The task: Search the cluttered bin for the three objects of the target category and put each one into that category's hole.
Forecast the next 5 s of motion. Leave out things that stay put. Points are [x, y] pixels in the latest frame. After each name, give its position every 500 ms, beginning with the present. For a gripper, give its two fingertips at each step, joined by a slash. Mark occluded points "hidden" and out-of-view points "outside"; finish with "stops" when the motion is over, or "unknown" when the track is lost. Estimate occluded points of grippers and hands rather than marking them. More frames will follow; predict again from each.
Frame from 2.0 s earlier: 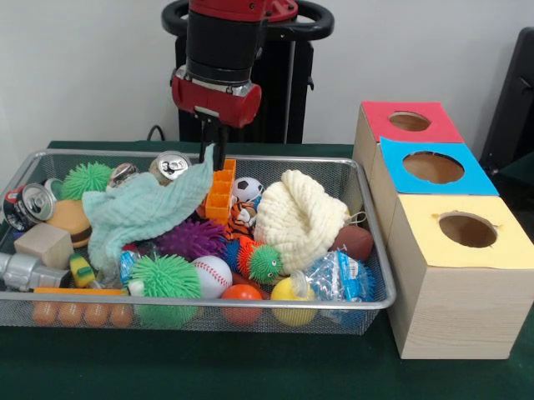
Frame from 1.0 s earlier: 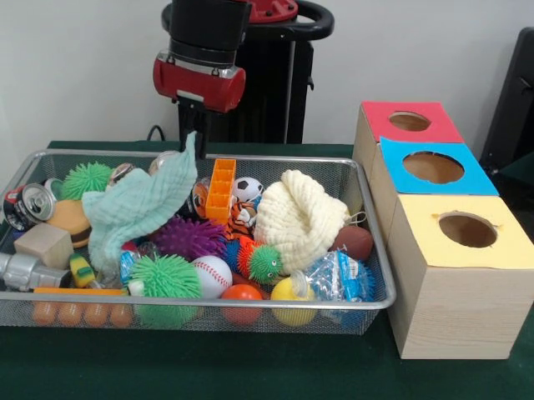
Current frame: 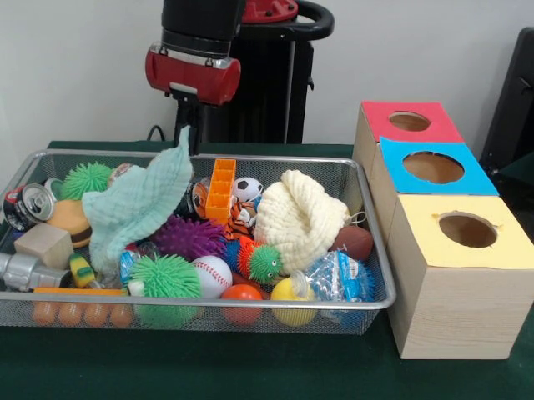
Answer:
mint green cloth: [134, 202] [133, 198] [134, 194] [139, 179] [143, 152] [127, 143] [134, 133] [108, 143] [93, 152] [89, 174] [86, 197]
gripper: [183, 152]/[183, 152] [167, 142]/[167, 142] [163, 140]/[163, 140] [155, 103]/[155, 103] [139, 41]/[139, 41] [129, 2]/[129, 2] outside outside [82, 28]/[82, 28] [74, 60]/[74, 60] [67, 91]/[67, 91]

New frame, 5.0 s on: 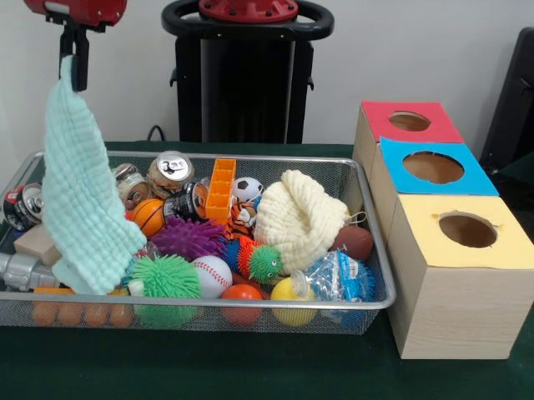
mint green cloth: [86, 195] [86, 218] [82, 236] [80, 245] [80, 255] [77, 262] [77, 269] stops
gripper: [67, 82]/[67, 82] [79, 116]/[79, 116] [98, 148]/[98, 148] [105, 178]/[105, 178] [94, 213]/[94, 213] [84, 241]/[84, 241] [103, 247]/[100, 247] [123, 245]/[88, 242] [126, 236]/[90, 233] [163, 214]/[127, 211] [190, 205]/[155, 202]

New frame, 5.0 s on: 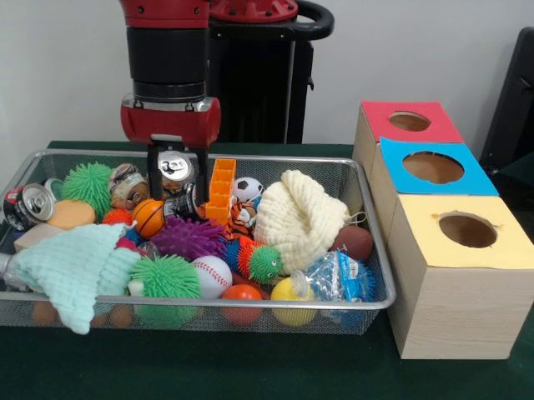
gripper: [192, 203]/[158, 200] [201, 193]/[168, 190] [216, 186]/[183, 183] [249, 179]/[217, 177] [263, 181]/[231, 179] [271, 183]/[239, 181] [290, 195]/[258, 193] [298, 205]/[268, 202] [301, 214]/[272, 210] [303, 217]/[275, 212] [294, 221]/[268, 215]

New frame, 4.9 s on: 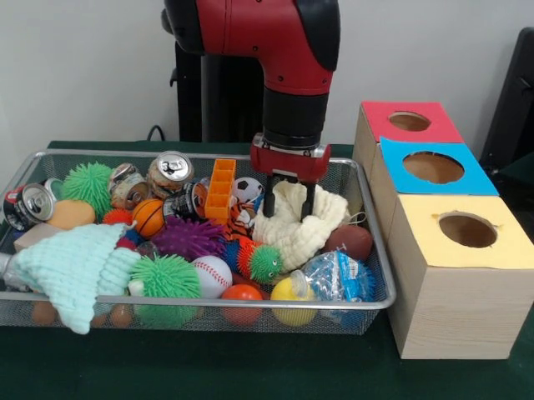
cream cloth: [298, 223] [296, 223] [296, 223] [295, 222] [270, 219] [244, 214] [226, 210] [200, 208] [180, 204] [171, 201] [150, 195]
orange toy building block: [220, 191] [220, 191] [220, 191] [220, 191] [215, 192] [208, 191] stops
gripper: [294, 221]/[268, 216] [272, 217]/[272, 217] [272, 217]/[272, 217] [267, 213]/[267, 213] [224, 204]/[224, 204] [201, 199]/[201, 199] [187, 193]/[187, 193] [160, 180]/[160, 180] [144, 171]/[144, 171] [141, 170]/[141, 170] [111, 138]/[111, 138]

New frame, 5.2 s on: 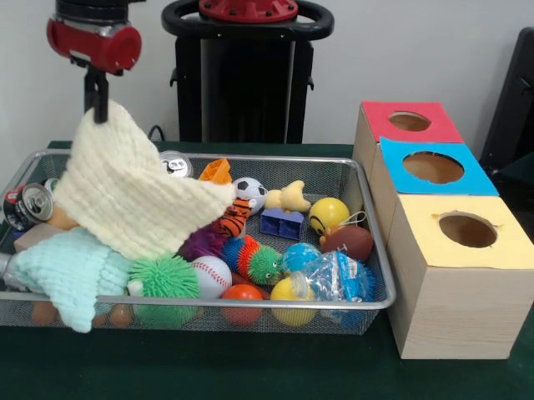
cream cloth: [132, 189] [83, 154] [65, 134] [72, 131] [103, 119] [149, 116] [198, 106] [235, 116] [246, 136] [254, 148] [268, 149]
gripper: [95, 122]/[95, 122] [46, 77]/[46, 77] [43, 55]/[43, 55] [55, 53]/[55, 53] [87, 48]/[87, 48] [144, 45]/[144, 45] [204, 44]/[204, 44] [245, 52]/[245, 52] [262, 85]/[262, 85] [270, 110]/[270, 110] [276, 123]/[276, 123]

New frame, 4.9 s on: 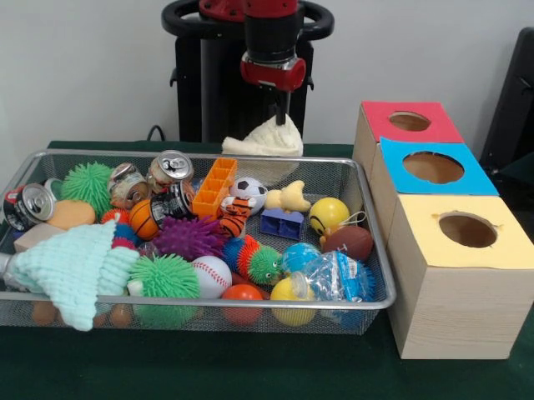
cream cloth: [268, 149] [267, 150] [266, 150] [264, 150] [257, 149] [251, 152] stops
gripper: [275, 120]/[275, 120] [276, 125]/[276, 125] [276, 125]/[276, 125] [270, 125]/[270, 125] [257, 120]/[257, 120] [256, 121]/[237, 116] [253, 123]/[234, 117] [248, 125]/[229, 119] [251, 129]/[233, 122] [262, 138]/[243, 131] [278, 164]/[258, 156]

